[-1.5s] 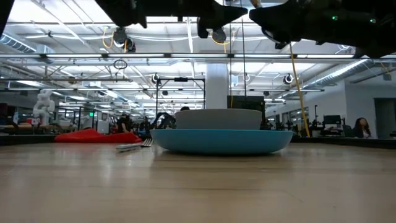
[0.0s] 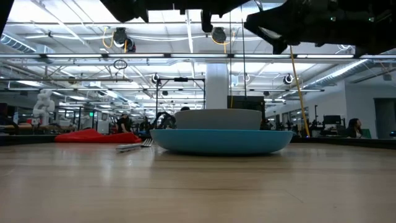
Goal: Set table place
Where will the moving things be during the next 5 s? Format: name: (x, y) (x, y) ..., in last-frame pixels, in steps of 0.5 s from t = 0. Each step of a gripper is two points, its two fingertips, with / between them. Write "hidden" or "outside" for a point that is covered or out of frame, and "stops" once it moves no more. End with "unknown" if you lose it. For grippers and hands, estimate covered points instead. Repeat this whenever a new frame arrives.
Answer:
metal spoon with wooden handle: (260, 10) (231, 27) (218, 30) (214, 28) (216, 25) (218, 24) (217, 27) (216, 28) (217, 28) (219, 27) (224, 28)
robot's left gripper: outside (233, 12)/(234, 10) (221, 23)/(222, 21) (222, 13)/(222, 10) (222, 12)/(223, 9) (225, 6)/(226, 3) (226, 5)/(226, 2) (222, 14)/(223, 11) (224, 12)/(224, 9) (223, 14)/(224, 10) (208, 16)/(215, 5)
robot's right gripper: (247, 18)/(246, 23) (264, 12)/(256, 39) outside/(250, 11) outside outside outside outside outside outside outside outside

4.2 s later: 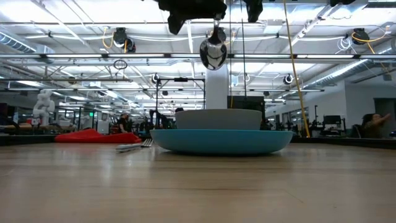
metal spoon with wooden handle: (217, 27) (221, 26) (228, 31) (232, 47) (229, 74) (226, 94) (225, 104) (226, 109) (226, 114) (227, 119) (227, 121)
robot's left gripper: (223, 12)/(224, 9) (220, 17)/(224, 9) (203, 14)/(209, 2) (198, 22)/(204, 14) stops
robot's right gripper: outside outside outside (243, 13)/(243, 15) (239, 39)/(239, 41) (235, 61)/(236, 63) (233, 75)/(234, 76) (233, 80)/(236, 84) (235, 87)/(240, 92) (240, 97)/(245, 102) (243, 103)/(249, 107)

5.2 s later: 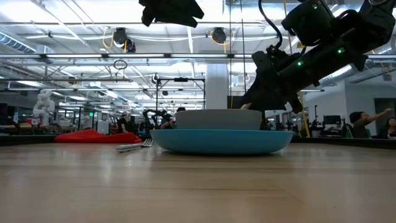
robot's left gripper: (197, 24)/(202, 16) (197, 23)/(203, 16) (197, 23)/(203, 16) (195, 4)/(198, 0) (189, 11)/(189, 11) (165, 20)/(165, 20) (142, 44)/(142, 44) (131, 55)/(131, 54) (122, 62)/(122, 62) stops
robot's right gripper: (243, 100)/(250, 106) (252, 86)/(262, 95) (264, 48)/(268, 62) (276, 4)/(274, 11) outside/(280, 0) (284, 19)/(284, 19) (292, 43)/(292, 43) (292, 48)/(292, 48) (294, 56)/(294, 56) (296, 60)/(296, 60) (301, 54)/(301, 54)

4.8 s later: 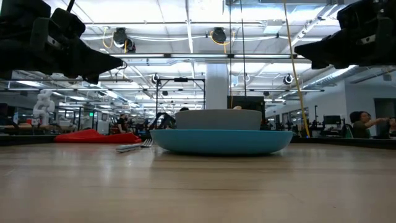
robot's left gripper: (122, 62)/(122, 61) (117, 55)/(116, 55) (104, 51)/(104, 51) (98, 52)/(98, 52) (92, 52)/(92, 51) (91, 50)/(91, 50) (93, 54)/(93, 54) stops
robot's right gripper: (299, 57)/(299, 57) (305, 52)/(305, 52) (308, 47)/(308, 47) (312, 50)/(312, 50) (314, 60)/(314, 60) stops

